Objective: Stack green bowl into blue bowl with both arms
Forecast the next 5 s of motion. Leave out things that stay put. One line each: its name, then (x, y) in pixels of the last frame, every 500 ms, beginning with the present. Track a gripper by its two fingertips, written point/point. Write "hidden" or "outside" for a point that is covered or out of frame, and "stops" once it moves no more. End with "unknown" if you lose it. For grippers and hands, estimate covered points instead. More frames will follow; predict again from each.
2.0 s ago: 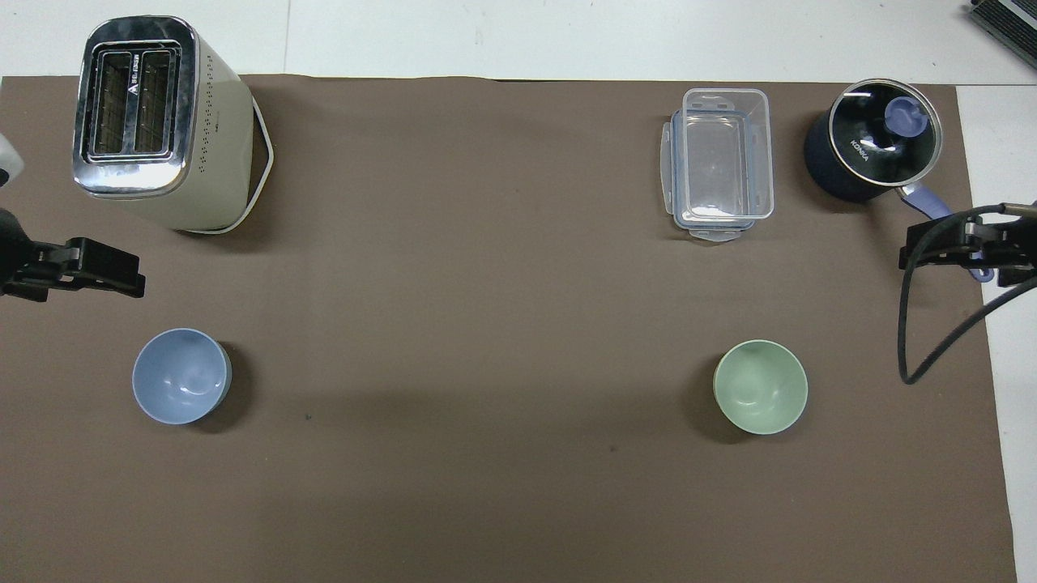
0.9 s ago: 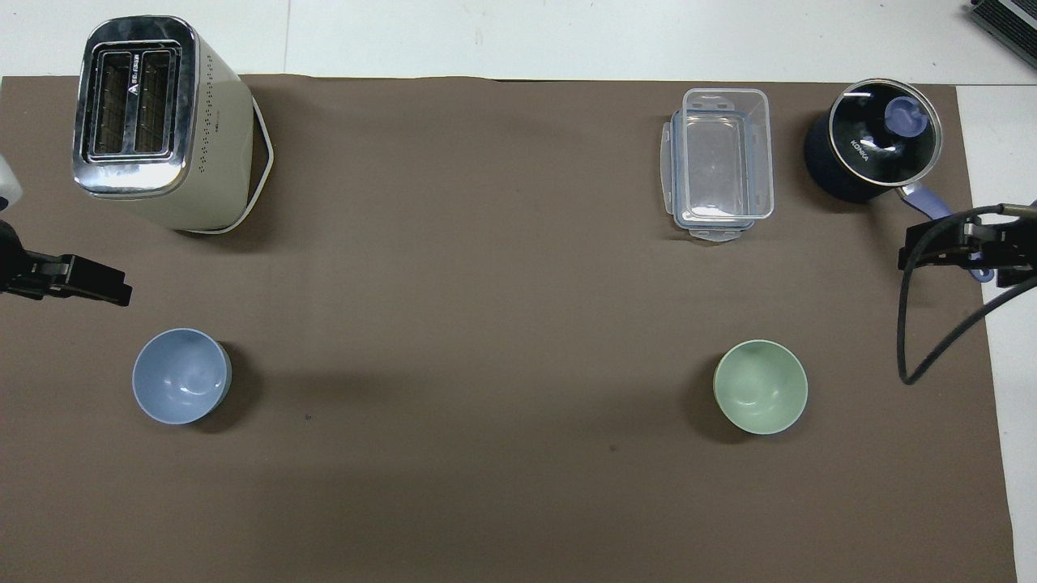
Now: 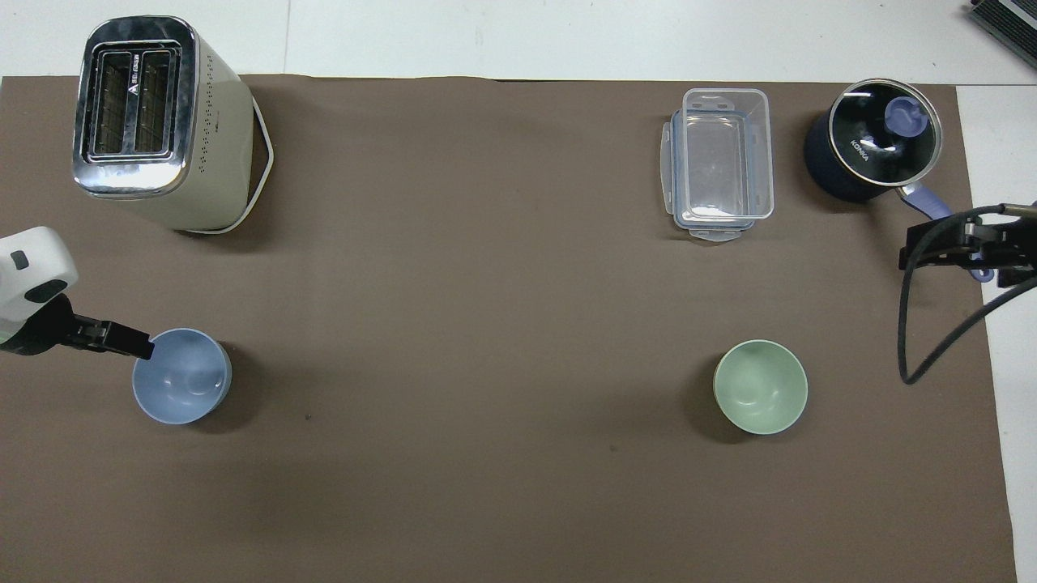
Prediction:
blue bowl: (181, 376) (181, 376) (181, 376) (194, 388) (207, 372) (306, 366) (422, 373) (472, 389) (475, 397) stops
robot's left gripper: (144, 349)/(80, 341) (161, 383)/(103, 380) (179, 400)/(139, 399) (160, 389)/(156, 389) (167, 371)/(164, 371) (265, 368)/(262, 368) (383, 381)/(379, 381) (434, 396)/(430, 397) (458, 408)/(429, 414) (444, 362)/(386, 378) (328, 282)/(263, 297)
robot's right gripper: (1001, 275)/(908, 259) (1001, 275)/(908, 259) (1001, 275)/(908, 259) (1010, 275)/(916, 258) (1011, 275)/(917, 258) (1011, 275)/(917, 258) (1011, 275)/(917, 258) (1007, 279)/(914, 262) (1003, 292)/(910, 275) (998, 298)/(906, 282) (959, 315)/(878, 308)

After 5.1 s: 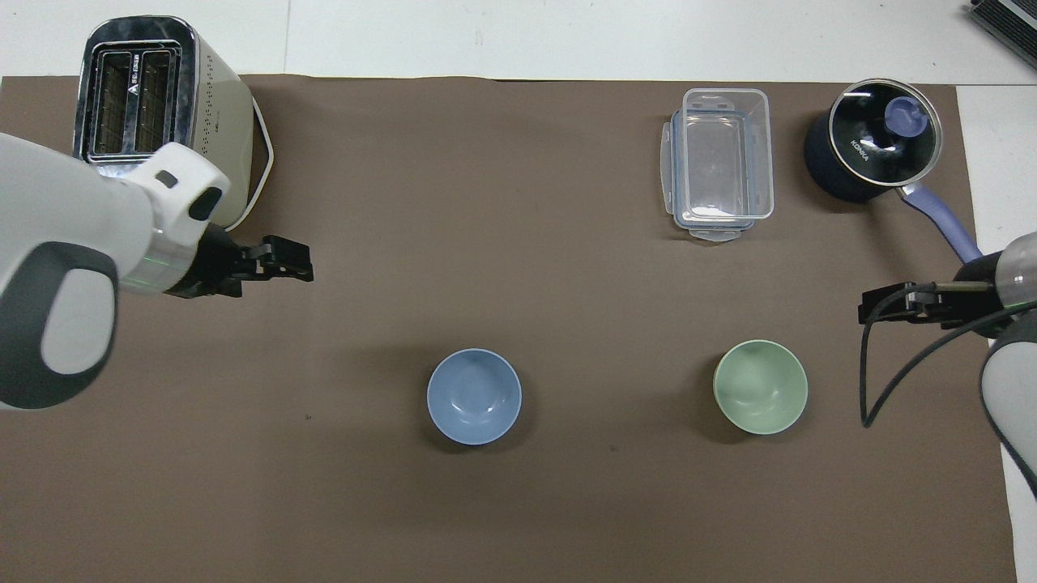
green bowl: (760, 387) (760, 387) (760, 387) (760, 387) (760, 387) (758, 382) (721, 376) (617, 387) (535, 395) (482, 398) (472, 402)
robot's left gripper: (303, 269)/(237, 284) (193, 252)/(121, 261) (127, 248)/(44, 247) (121, 259)/(36, 257) stops
robot's right gripper: (941, 319)/(864, 315) (891, 354)/(825, 354) (848, 368)/(791, 370) (825, 380)/(778, 385) (810, 385)/(780, 387) (792, 382)/(790, 382) (770, 368)/(768, 368) (664, 390)/(662, 390) (580, 400)/(577, 400) (531, 402)/(528, 401) (519, 405)/(517, 405)

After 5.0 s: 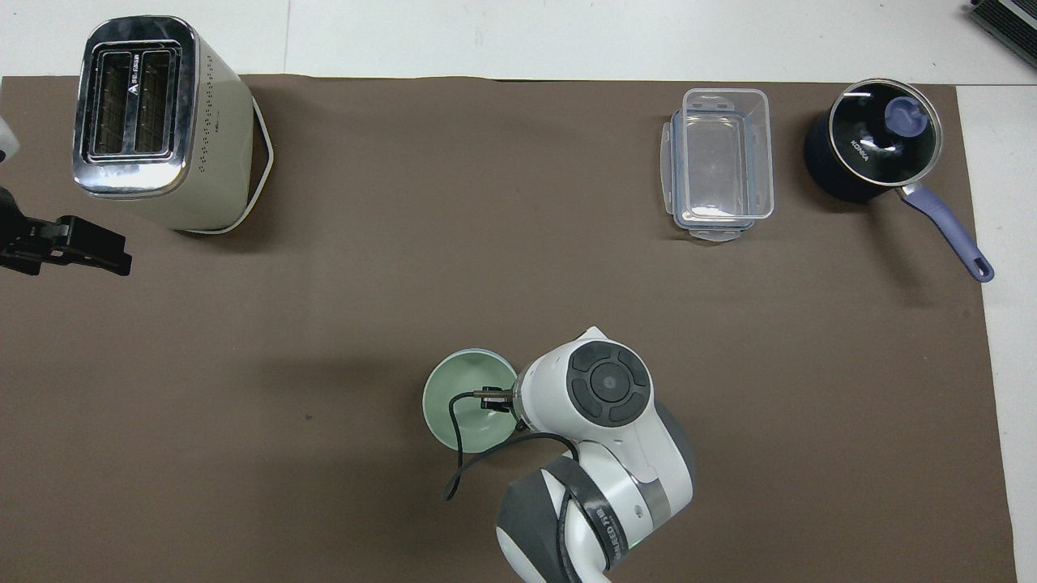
robot's right gripper: (519, 405)/(517, 405) (520, 405)/(517, 405) (523, 405)/(512, 404) (536, 392)/(497, 388) (649, 351)/(584, 335) (807, 309)/(738, 289) (954, 287)/(865, 264) (986, 258)/(891, 246) (985, 268)/(891, 257) (986, 277)/(891, 265) (986, 277)/(890, 265)

